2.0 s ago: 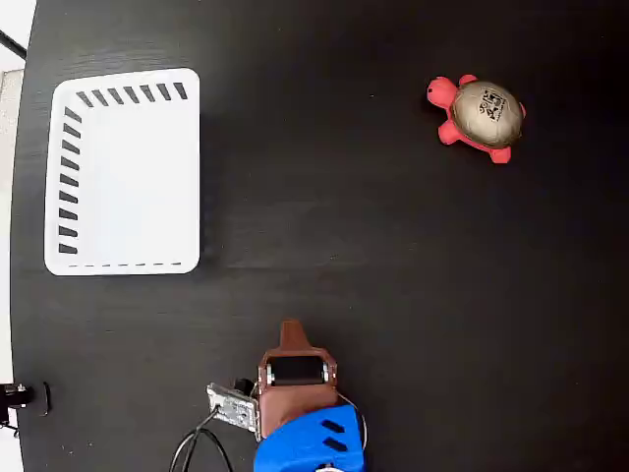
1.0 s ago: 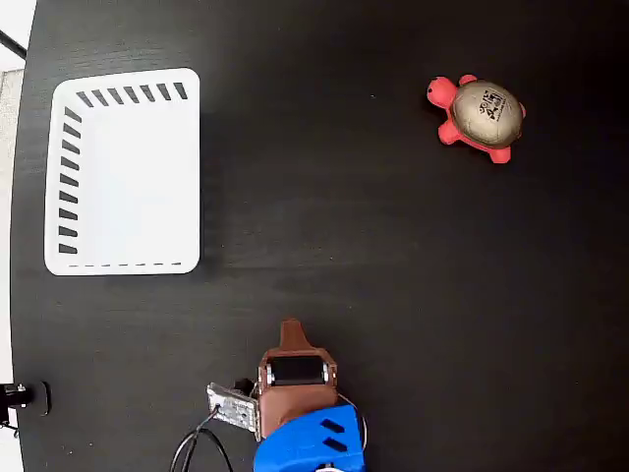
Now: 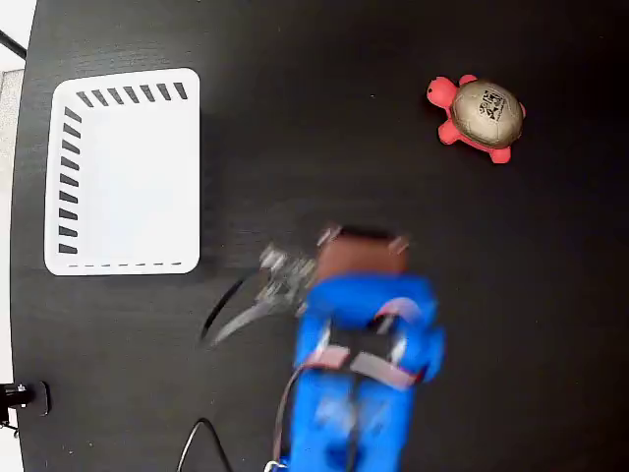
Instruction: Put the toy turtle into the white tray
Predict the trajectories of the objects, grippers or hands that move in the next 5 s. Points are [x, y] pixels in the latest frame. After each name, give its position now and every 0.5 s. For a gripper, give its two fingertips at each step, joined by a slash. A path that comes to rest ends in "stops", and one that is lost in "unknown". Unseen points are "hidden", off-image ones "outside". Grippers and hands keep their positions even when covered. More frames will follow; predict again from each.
brown gripper on blue arm: [360, 246]/[358, 258] [427, 169]/[420, 192] [470, 132]/[455, 169] [507, 105]/[484, 157] [528, 83]/[498, 149] [523, 75]/[491, 149] [514, 76]/[485, 149] [505, 81]/[479, 149] [499, 81]/[476, 149] [502, 82]/[478, 149] [500, 92]/[479, 153]

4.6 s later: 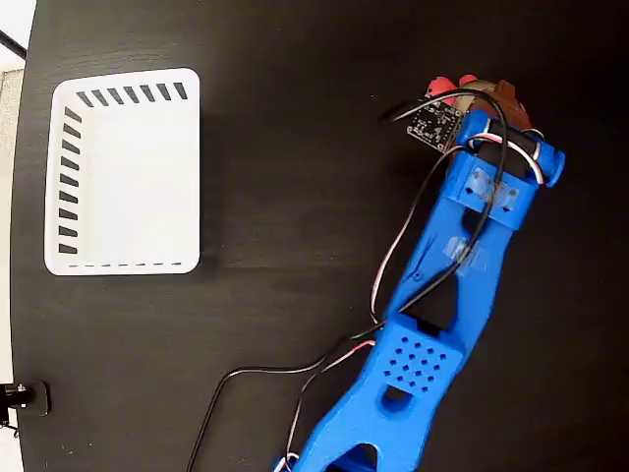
red toy turtle with gold shell: [480, 117] [480, 124] [481, 132] [494, 139] [501, 125] [386, 102] [203, 108] [120, 147] [121, 159] [124, 165] [130, 165]
brown gripper on blue arm: [503, 83]/[479, 149] [499, 95]/[479, 154] [497, 106]/[480, 158] [510, 114]/[492, 166] [520, 99]/[500, 154] [400, 77]/[392, 134] [203, 82]/[216, 138] [111, 122]/[137, 173] [109, 133]/[137, 185] [105, 138]/[134, 191] [98, 136]/[129, 192]

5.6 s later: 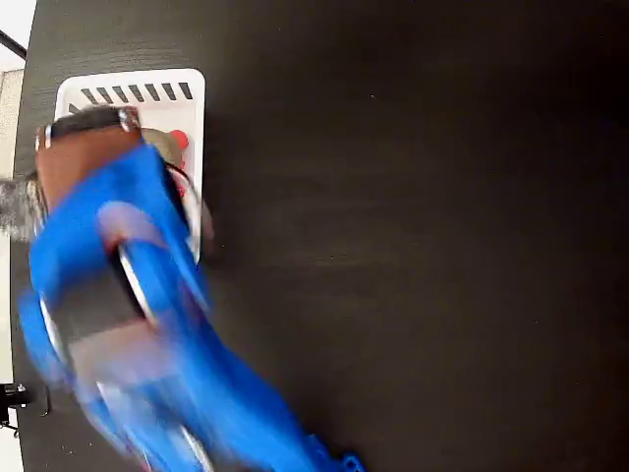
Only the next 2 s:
brown gripper on blue arm: [90, 133]/[123, 193] [199, 215]/[215, 250] [294, 290]/[295, 303] [292, 316]/[293, 325] [291, 318]/[292, 326]

